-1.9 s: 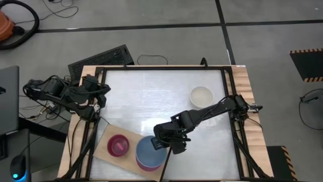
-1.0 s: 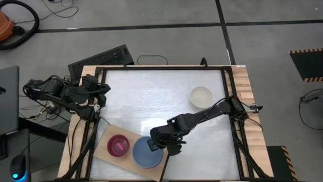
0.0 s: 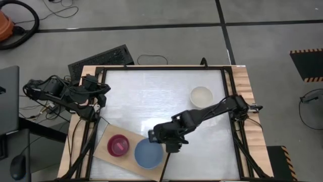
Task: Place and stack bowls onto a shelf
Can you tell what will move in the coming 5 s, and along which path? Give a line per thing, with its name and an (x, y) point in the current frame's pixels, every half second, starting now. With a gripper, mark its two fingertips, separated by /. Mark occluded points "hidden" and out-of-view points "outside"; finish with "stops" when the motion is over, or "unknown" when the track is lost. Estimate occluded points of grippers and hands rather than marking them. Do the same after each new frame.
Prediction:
white bowl: (201, 97) (201, 97) (201, 97) (200, 95) (194, 86) (176, 77) (162, 89) (157, 114) (154, 140) (154, 152) (152, 151)
robot's right gripper: (161, 143)/(157, 143) (177, 111)/(177, 107) (192, 105)/(194, 101) (191, 106)/(193, 102) (191, 99)/(191, 99) (179, 88)/(179, 87) (171, 95)/(171, 95) (162, 119)/(162, 119) (163, 140)/(163, 140) (163, 146)/(163, 147) (159, 147)/(159, 147)

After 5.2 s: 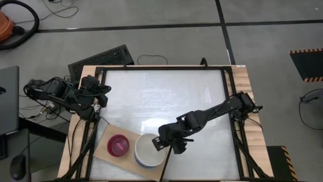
robot's right gripper: (159, 145)/(159, 145) (159, 143)/(159, 143) (161, 144)/(160, 145) (159, 145)/(158, 145) (159, 145)/(157, 145) (163, 146)/(159, 147) (163, 146)/(158, 146) (167, 135)/(162, 134) (158, 145)/(158, 145) (160, 148)/(160, 148) (160, 144)/(160, 143)

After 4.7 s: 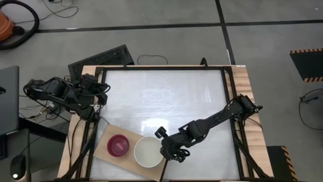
robot's left gripper: (108, 85)/(109, 85) (110, 84)/(111, 85) (118, 92)/(118, 93) (98, 87)/(97, 89) (89, 103)/(88, 104) (98, 111)/(97, 112) (115, 120)/(115, 121) (120, 123)/(119, 124) (124, 118)/(123, 119) stops
robot's right gripper: (161, 149)/(161, 149) (163, 135)/(162, 134) (183, 110)/(183, 110) (198, 95)/(198, 95) (212, 92)/(212, 91) (214, 96)/(214, 95) (205, 103)/(205, 102) (204, 105)/(204, 105) (201, 108)/(201, 107) stops

